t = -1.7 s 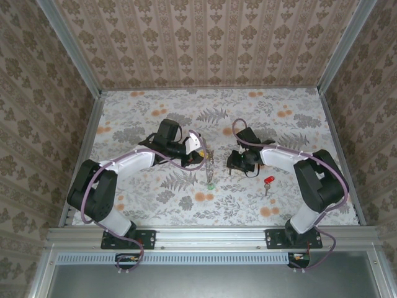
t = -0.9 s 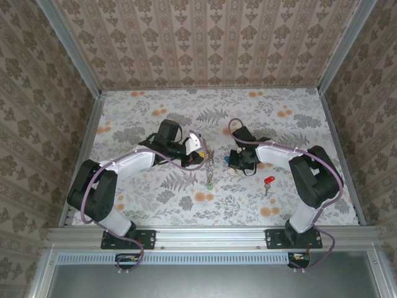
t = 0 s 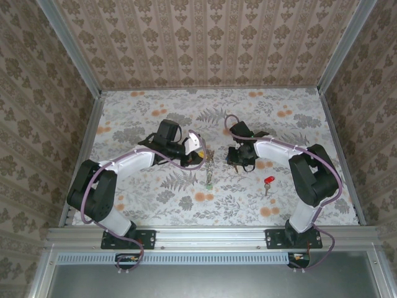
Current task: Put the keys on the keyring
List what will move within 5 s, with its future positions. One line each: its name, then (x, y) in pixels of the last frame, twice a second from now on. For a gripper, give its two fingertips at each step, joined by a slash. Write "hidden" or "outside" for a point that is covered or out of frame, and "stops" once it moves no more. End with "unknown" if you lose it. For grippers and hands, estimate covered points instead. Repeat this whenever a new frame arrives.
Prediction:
key with blue tag: (232, 163) (232, 163) hidden hidden hidden hidden hidden hidden (221, 161) (216, 163) (212, 164)
robot's right gripper: (231, 162)/(236, 163) (231, 164)/(237, 165) (232, 164)/(234, 164) (236, 163)/(237, 163) (234, 165)/(237, 165) (233, 165)/(235, 165) (234, 165)/(235, 165) (232, 153)/(233, 153) (224, 157)/(224, 157) (216, 161)/(216, 160) (210, 162)/(210, 162)

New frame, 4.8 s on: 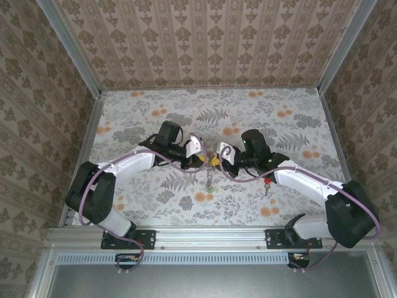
robot's left gripper: (207, 162)/(207, 162) (208, 162)/(208, 162) (208, 161)/(208, 161) (207, 161)/(207, 161) (207, 159)/(207, 159) (207, 156)/(207, 156) (208, 156)/(208, 156) (209, 157)/(209, 157) (210, 156)/(211, 157) stops
robot's right gripper: (212, 163)/(212, 163) (209, 161)/(210, 160) (211, 160)/(211, 159) (208, 159)/(208, 159) (209, 154)/(209, 154) stops

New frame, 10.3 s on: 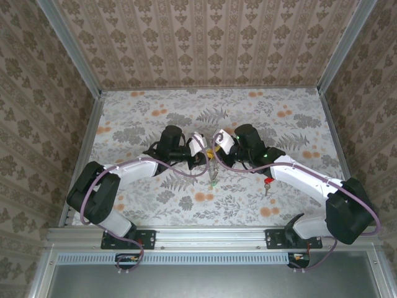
key with blue tag: hidden hidden hidden hidden hidden hidden (221, 151) (222, 155) (221, 161) stops
robot's right gripper: (213, 151)/(214, 151) (213, 151)/(214, 151) (214, 151)/(214, 151) (214, 151)/(214, 151) (214, 152)/(214, 151) (218, 150)/(219, 150) (220, 150)/(220, 149) (224, 150)/(229, 145) (220, 161)/(221, 156) (218, 161)/(219, 157) (217, 161)/(217, 159)

